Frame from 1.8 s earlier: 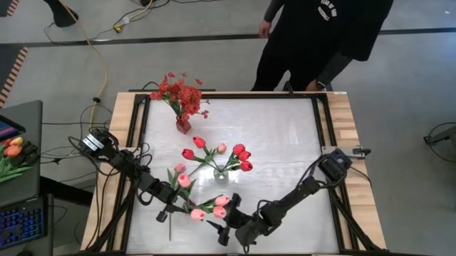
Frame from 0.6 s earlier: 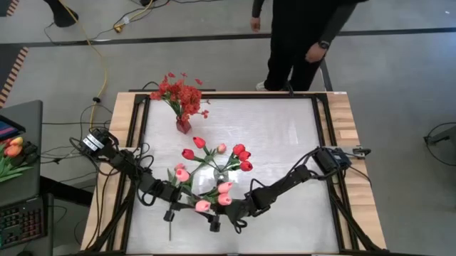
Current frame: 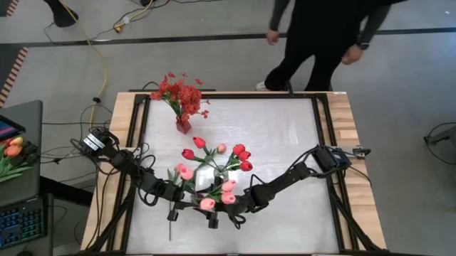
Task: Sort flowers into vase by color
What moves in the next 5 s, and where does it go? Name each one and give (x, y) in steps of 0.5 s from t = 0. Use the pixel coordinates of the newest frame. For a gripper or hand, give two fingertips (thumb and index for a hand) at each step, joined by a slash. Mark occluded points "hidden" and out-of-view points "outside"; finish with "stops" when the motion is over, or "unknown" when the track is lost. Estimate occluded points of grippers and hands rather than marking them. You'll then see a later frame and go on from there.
hand on the left: (276, 41)/(272, 45) (326, 65)/(322, 68) (347, 90)/(352, 95) (364, 120)/(370, 124) (369, 145)/(373, 153) outside outside outside outside outside outside
hand on the right: (343, 59)/(345, 65) (386, 47)/(388, 51) outside (448, 85)/(450, 90) outside outside outside outside outside outside outside
robot's left gripper: (204, 198)/(202, 204) (204, 197)/(202, 204) (205, 200)/(201, 211) (204, 200)/(200, 214) (203, 201)/(198, 214) (196, 194)/(192, 207) (196, 195)/(191, 208) (196, 195)/(191, 208) (196, 196)/(191, 210) (199, 197)/(195, 208) (199, 197)/(195, 208)

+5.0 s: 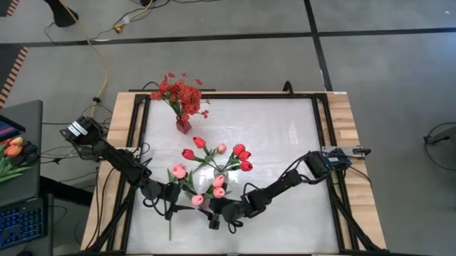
bunch of pink tulips: (199, 187) (200, 188) (213, 180) (218, 179) (214, 180) (210, 183) (209, 185) stops
robot's left gripper: (199, 197)/(195, 209) (200, 197)/(196, 207) (199, 197)/(196, 208) (200, 197)/(196, 208) (199, 197)/(196, 208) (199, 197)/(196, 208) (199, 197)/(196, 208) (200, 197)/(196, 207) (200, 197)/(196, 207) (200, 194)/(196, 204) (191, 173)/(192, 182)
robot's right gripper: (198, 208)/(202, 194) (198, 207)/(202, 193) (199, 209)/(203, 192) (198, 210)/(201, 193) (199, 208)/(202, 193) (200, 210)/(202, 194) (200, 212)/(202, 195) (200, 213)/(202, 195) (203, 214)/(204, 195) (211, 214)/(212, 196) (217, 215)/(218, 197)

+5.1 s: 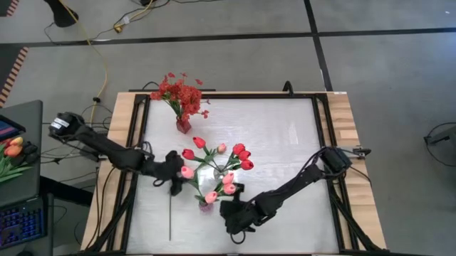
short-stemmed pink tulip: (207, 159) (207, 159) (207, 160) (206, 152) (196, 139) (179, 128) (144, 117) (140, 106) (162, 94) (189, 85) (216, 81)
hand on the right: outside outside outside outside outside outside outside outside outside (370, 137)/(368, 143) (331, 81)/(330, 87)
robot's left gripper: (190, 171)/(192, 180) (195, 165)/(197, 173) (198, 164)/(199, 169) (200, 159)/(200, 159) (191, 147)/(191, 147) (180, 139)/(180, 139) (141, 129)/(141, 129) (143, 124)/(143, 124) (175, 113)/(175, 113) (199, 98)/(199, 98) (218, 98)/(218, 98)
robot's right gripper: (220, 213)/(222, 195) (235, 213)/(239, 195) (239, 213)/(243, 195) (240, 212)/(245, 194) (245, 210)/(251, 193) (244, 208)/(251, 191) (242, 204)/(250, 186) (250, 200)/(260, 177) (230, 148)/(236, 122) (218, 116)/(224, 92) (218, 120)/(220, 97)

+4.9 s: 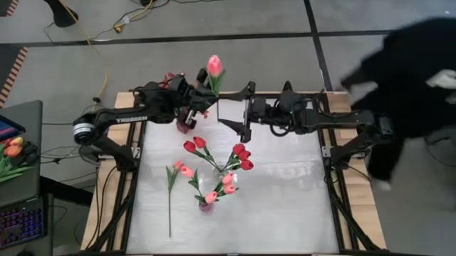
short-stemmed pink tulip: (215, 81) (217, 81) (218, 82) (219, 83) (218, 90) (215, 94) (216, 92) (217, 91) (218, 88) (199, 88) (151, 113)
hand on the right: (340, 86)/(338, 92) (295, 59)/(297, 66) (265, 59)/(270, 64) (214, 49)/(221, 54) (158, 29)/(163, 35) (138, 32)/(143, 38) outside (41, 32)/(38, 40) (36, 40)/(37, 46) outside outside
robot's left gripper: (217, 98)/(217, 98) (219, 97)/(219, 97) (220, 98)/(220, 98) (220, 97)/(220, 97) (225, 106)/(224, 109) (223, 106)/(219, 111) (229, 110)/(226, 115) (231, 111)/(229, 115) (231, 109)/(231, 109) (223, 106)/(223, 106) (168, 126)/(168, 126)
robot's right gripper: (218, 118)/(221, 95) (218, 115)/(220, 99) (219, 111)/(220, 101) (219, 106)/(219, 105) (219, 111)/(220, 111) (225, 113)/(225, 113) (226, 115)/(226, 115) (229, 111)/(229, 111) (230, 111)/(231, 110) (232, 117)/(234, 105) (236, 109)/(240, 97)

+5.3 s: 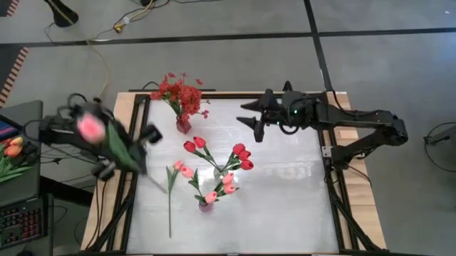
short-stemmed pink tulip: (115, 146) (143, 175) (168, 197) (181, 196) (176, 195) (173, 191) (181, 194) (190, 196) (198, 197) (199, 199) (198, 201)
robot's left gripper: (145, 171)/(145, 171) (166, 219)/(166, 219) (181, 206)/(181, 206) (193, 203)/(193, 203) (188, 197)/(188, 197) (188, 199)/(188, 199) (194, 199)/(194, 199) (199, 200)/(199, 200) (204, 201)/(204, 201) stops
robot's right gripper: (236, 117)/(240, 105) (246, 149)/(252, 136) (251, 166)/(258, 155) stops

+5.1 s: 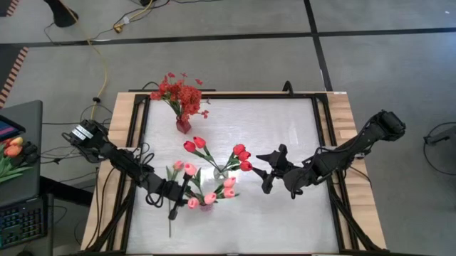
long-stemmed pink tulip: (172, 191) (172, 191) (172, 191) (172, 191) (172, 191) (172, 191) (172, 191) (172, 191) (173, 191) (175, 186) (177, 176)
robot's left gripper: (203, 202)/(203, 203) (203, 200)/(200, 205) (193, 193)/(190, 198) (170, 196)/(168, 200) (160, 198)/(163, 200) (165, 185)/(168, 188) (168, 195)/(172, 197) (168, 197)/(172, 199) (170, 195)/(174, 197) (170, 195)/(170, 195) (176, 172)/(176, 172)
robot's right gripper: (250, 167)/(256, 156) (250, 167)/(256, 156) (250, 167)/(256, 156) (250, 167)/(256, 156) (250, 173)/(255, 161) (251, 178)/(254, 165) (255, 182)/(257, 169) stops

